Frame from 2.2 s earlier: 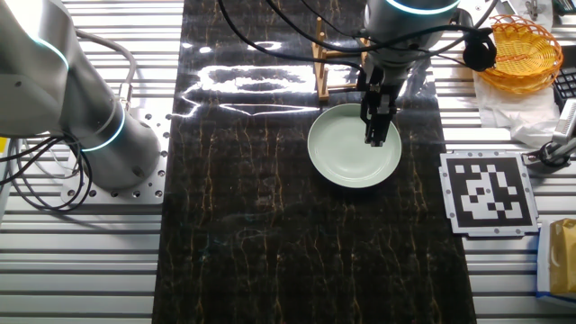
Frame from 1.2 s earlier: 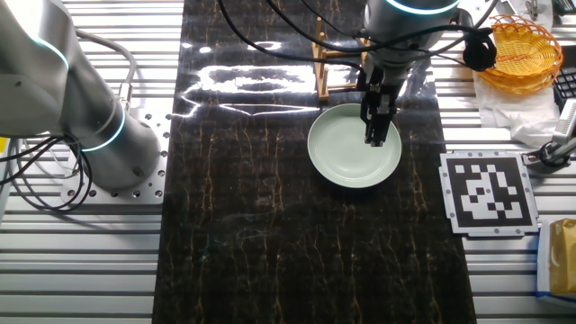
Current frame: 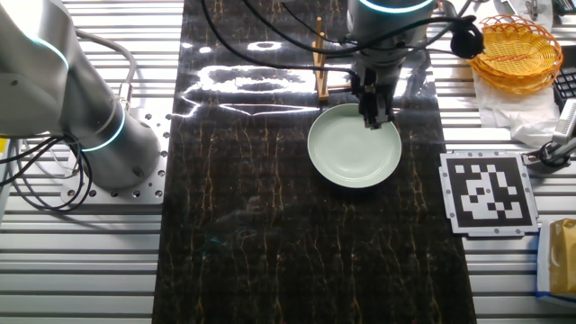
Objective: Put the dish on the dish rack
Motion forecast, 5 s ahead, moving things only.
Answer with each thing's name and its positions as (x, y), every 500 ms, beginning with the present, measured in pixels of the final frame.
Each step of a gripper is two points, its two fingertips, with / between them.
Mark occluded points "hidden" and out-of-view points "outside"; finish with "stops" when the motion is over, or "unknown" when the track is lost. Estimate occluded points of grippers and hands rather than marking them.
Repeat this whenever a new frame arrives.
gripper: (368, 112)/(371, 127) (368, 121)/(368, 121) (369, 141)/(369, 141) (381, 165)/(381, 165) (392, 180)/(392, 180) (392, 177)/(392, 177) (381, 174)/(383, 181) (371, 174)/(373, 183) (370, 175)/(372, 184) (374, 175)/(376, 184) (374, 179)/(374, 179)

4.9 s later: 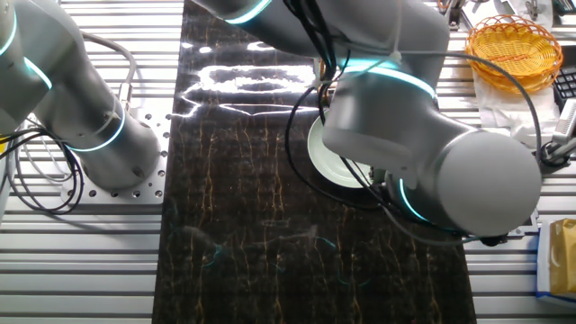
gripper: (375, 179)/(375, 179) (374, 179)/(374, 179) (374, 177)/(374, 180) (373, 174)/(374, 184) (371, 183)/(372, 192) (373, 186)/(374, 195) (370, 177)/(372, 192) (366, 178)/(367, 191) (365, 180)/(366, 189) stops

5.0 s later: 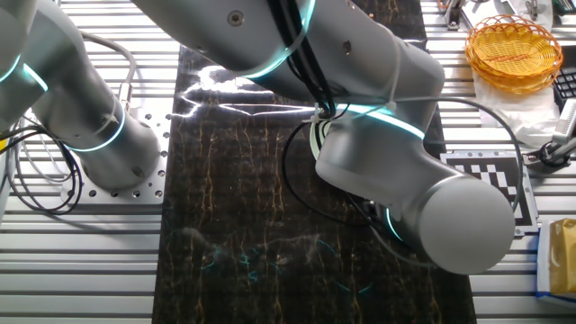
pale green dish: (356, 141) (354, 139) (350, 136) (343, 134) (340, 129) (339, 118) (340, 104) (343, 91) (351, 77) (355, 70) (358, 69)
gripper: (366, 184)/(366, 185) (366, 183)/(366, 184) (364, 177)/(364, 178) (359, 175)/(360, 176) (362, 170)/(363, 171) (362, 153)/(362, 154) (360, 137)/(360, 138) (375, 118)/(375, 119) (381, 102)/(382, 102) (387, 85)/(388, 86) (389, 84)/(390, 85)

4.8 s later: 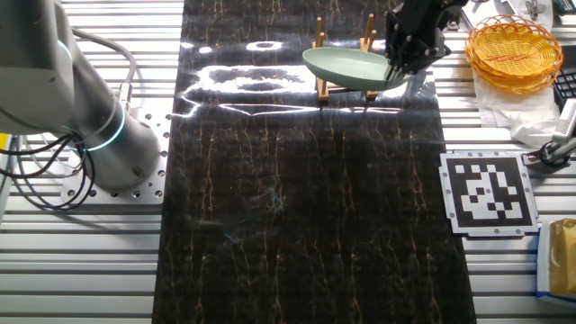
pale green dish: (357, 69) (358, 68) (356, 67) (354, 66) (351, 63) (356, 54) (360, 49) (366, 44) (365, 47) (362, 52) (360, 49)
gripper: (389, 84)/(390, 84) (390, 83)/(390, 84) (389, 84)/(389, 84) (389, 84)/(389, 85) (390, 83)/(391, 84) (389, 65)/(390, 65) (396, 55)/(397, 56) (402, 50)/(403, 51) stops

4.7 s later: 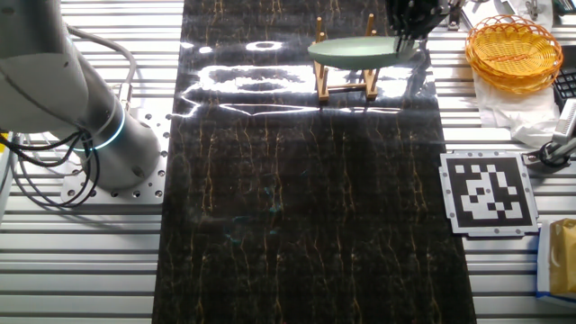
pale green dish: (362, 53) (359, 45) (356, 38) (357, 42) (357, 43) (359, 46) (363, 49) (366, 50) stops
gripper: (400, 55)/(401, 55) (403, 50)/(404, 50) (393, 35)/(394, 35) (393, 33)/(394, 33) (394, 33)/(395, 33) (396, 38)/(397, 38) (399, 39)/(400, 39) (402, 40)/(403, 40) (404, 39)/(405, 39) stops

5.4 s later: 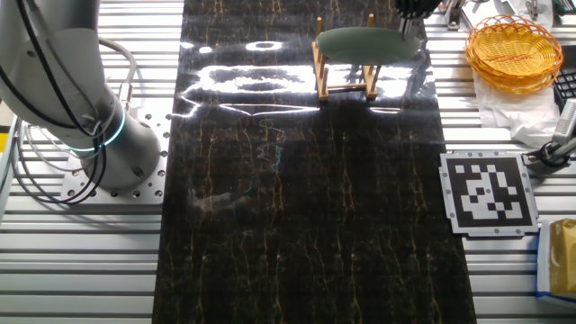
gripper: (405, 37)/(406, 38) (404, 34)/(405, 35) (405, 32)/(406, 32) (403, 32)/(404, 32) (404, 30)/(405, 30) (406, 29)/(407, 29) (406, 29)/(407, 29) (407, 29)/(408, 29) (409, 27)/(410, 27) stops

